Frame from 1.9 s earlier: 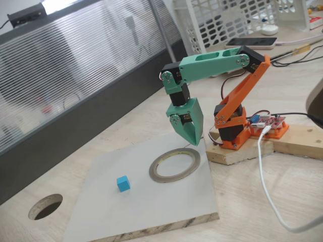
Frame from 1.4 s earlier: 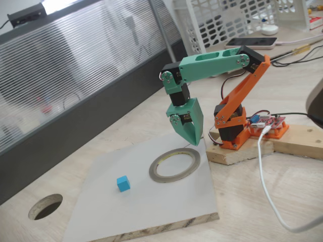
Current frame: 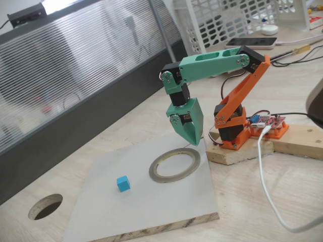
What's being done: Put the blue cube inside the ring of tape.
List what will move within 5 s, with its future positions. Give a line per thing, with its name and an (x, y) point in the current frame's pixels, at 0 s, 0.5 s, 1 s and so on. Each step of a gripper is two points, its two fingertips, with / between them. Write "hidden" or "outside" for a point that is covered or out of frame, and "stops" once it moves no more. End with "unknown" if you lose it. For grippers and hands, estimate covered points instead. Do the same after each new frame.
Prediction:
mint green gripper: (196, 146)/(197, 145) (196, 146)/(197, 145) (196, 146)/(197, 145) (196, 146)/(197, 145) (196, 146)/(197, 145) (191, 142)/(192, 142) (172, 130)/(174, 130) (171, 140)/(173, 140) (155, 147)/(156, 146) (137, 157)/(139, 156) (131, 166)/(132, 165)

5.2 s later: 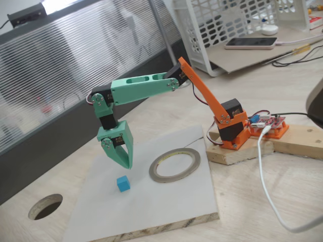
mint green gripper: (129, 169)/(131, 168) (114, 174)/(132, 169) (108, 180)/(133, 173) (109, 187)/(134, 180) (106, 190)/(131, 183) (105, 191)/(130, 184) (104, 190)/(130, 184) (104, 190)/(130, 184) (109, 194)/(134, 187) (112, 197)/(136, 190) (112, 197)/(136, 190)

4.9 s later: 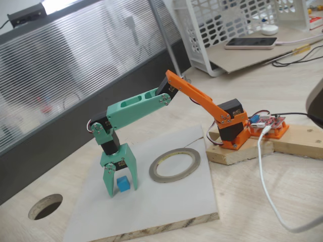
blue cube: (123, 184) (123, 184) (123, 184) (123, 184) (123, 183) (124, 182) (124, 181) (124, 179) (125, 172) (126, 162) (120, 143)
mint green gripper: (112, 197)/(136, 190) (112, 197)/(136, 190) (112, 197)/(136, 190) (113, 197)/(136, 190) (119, 196)/(131, 191) (121, 194)/(133, 190) (121, 193)/(133, 189) (121, 191)/(133, 187) (122, 183)/(133, 180) (123, 174)/(132, 171) (118, 160)/(125, 159)

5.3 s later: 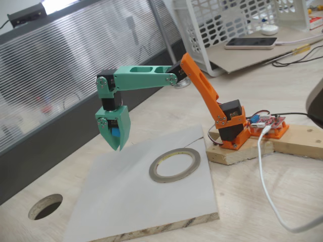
blue cube: (116, 131) (116, 131) (143, 135) (162, 141) (166, 143) (167, 146) (168, 147) (168, 147) (168, 155) (169, 161) (169, 161)
mint green gripper: (116, 151)/(120, 151) (115, 150)/(120, 151) (146, 153)/(151, 153) (166, 161)/(171, 160) (169, 163)/(174, 162) (170, 166)/(175, 165) (171, 167)/(176, 166) (171, 167)/(176, 166) (165, 168)/(177, 166) (159, 170)/(179, 165) (151, 165)/(172, 160)

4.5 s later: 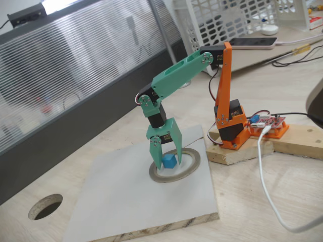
mint green gripper: (159, 170)/(180, 165) (151, 165)/(172, 161) (145, 154)/(166, 150) (139, 143)/(160, 139) (143, 141)/(159, 137) (152, 137)/(159, 136) (166, 135)/(167, 135) (183, 136)/(185, 137) (201, 139)/(203, 139) (211, 141)/(213, 140) (211, 141)/(213, 140)

